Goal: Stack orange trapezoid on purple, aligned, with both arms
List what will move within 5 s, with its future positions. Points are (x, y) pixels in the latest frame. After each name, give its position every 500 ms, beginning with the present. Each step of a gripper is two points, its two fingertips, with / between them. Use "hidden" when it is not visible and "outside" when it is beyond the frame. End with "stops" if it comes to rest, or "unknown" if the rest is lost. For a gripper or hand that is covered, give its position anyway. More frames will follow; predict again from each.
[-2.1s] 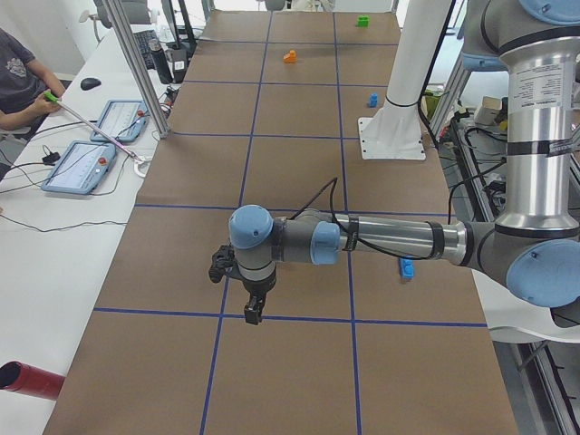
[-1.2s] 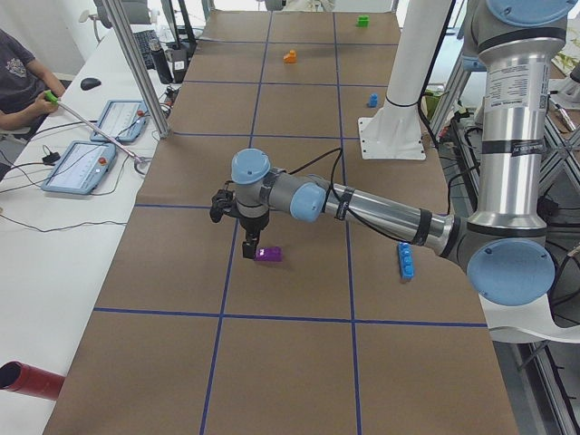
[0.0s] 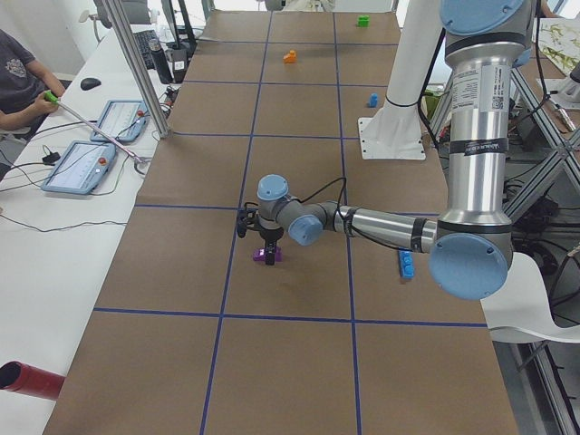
purple trapezoid block: (267, 255) (267, 255) (263, 226) (258, 194) (258, 160) (262, 135) stops
robot's left gripper: (270, 263)/(272, 241) (269, 261)/(270, 245) (272, 254)/(273, 246) (262, 218)/(263, 210) (261, 158)/(264, 152) (261, 131)/(266, 127) (258, 126)/(263, 123) (259, 131)/(264, 127) (260, 131)/(267, 127) (247, 123)/(262, 114) (236, 110)/(250, 99)
robot's right gripper: (284, 6)/(284, 0) (283, 5)/outside (282, 5)/outside (282, 5)/outside (282, 5)/outside (281, 5)/outside (278, 6)/(280, 1) (278, 7)/(280, 2) (278, 7)/(280, 2) (278, 9)/(280, 3) (280, 29)/(282, 22)

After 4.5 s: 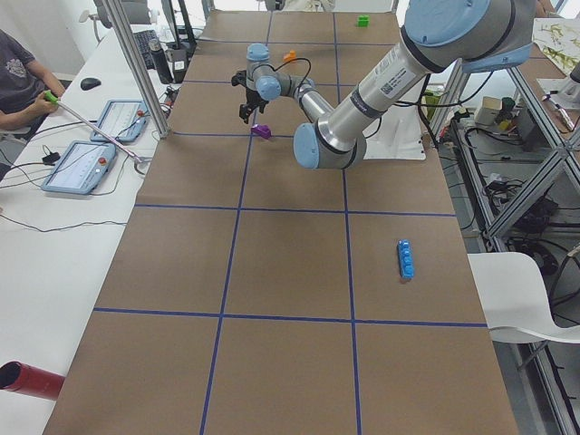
orange trapezoid block: (290, 57) (290, 57) hidden hidden hidden hidden hidden (283, 56) (266, 65) (251, 93) (256, 110)
robot's left gripper: (247, 123)/(261, 113) (236, 109)/(250, 98) (232, 109)/(245, 97) (230, 112)/(244, 100) (230, 114)/(244, 102) (231, 116)/(244, 104) (231, 117)/(245, 105) (230, 118)/(243, 106) (221, 143)/(236, 131) (219, 192)/(235, 177) (216, 224)/(235, 206)
robot's right gripper: (278, 10)/(280, 4) (281, 30)/(283, 23) (288, 46)/(289, 38) (291, 56)/(291, 47) (290, 60)/(290, 52) (290, 61)/(290, 54) (291, 60)/(291, 57) (284, 55)/(285, 52) (264, 68)/(267, 66) (249, 97)/(253, 94) (254, 116)/(259, 113)

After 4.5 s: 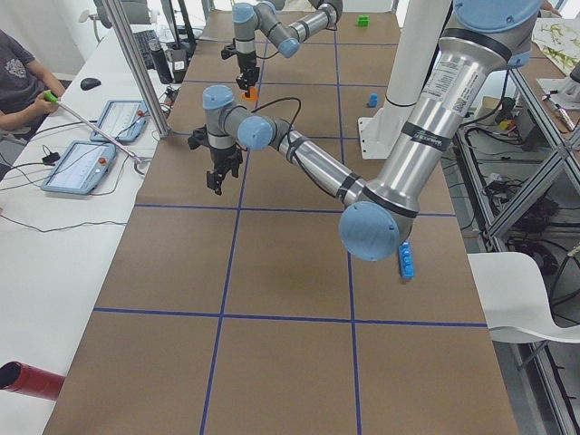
orange trapezoid block: (250, 94) (257, 111) (259, 118) (260, 119) (260, 120) (261, 120) (262, 121) stops
robot's left gripper: (219, 195)/(235, 179) (216, 224)/(235, 207) stops
robot's right gripper: (249, 98)/(253, 95) (255, 117)/(260, 113) (256, 121)/(262, 118) (258, 123)/(264, 120) (257, 122)/(263, 119) (259, 123)/(265, 120) stops

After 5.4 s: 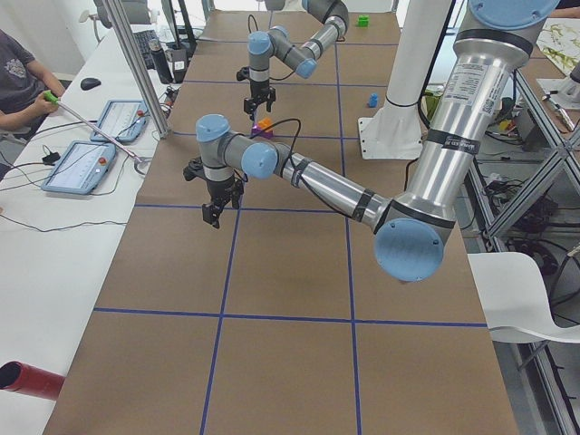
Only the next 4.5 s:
robot's left gripper: (217, 226)/(236, 209) (212, 230)/(231, 213) (212, 268)/(233, 244) (222, 320)/(240, 292) (236, 328)/(251, 298) stops
robot's right gripper: (253, 120)/(268, 112) (251, 80)/(264, 72) (262, 30)/(266, 21) (280, 6)/outside (291, 8)/outside stops

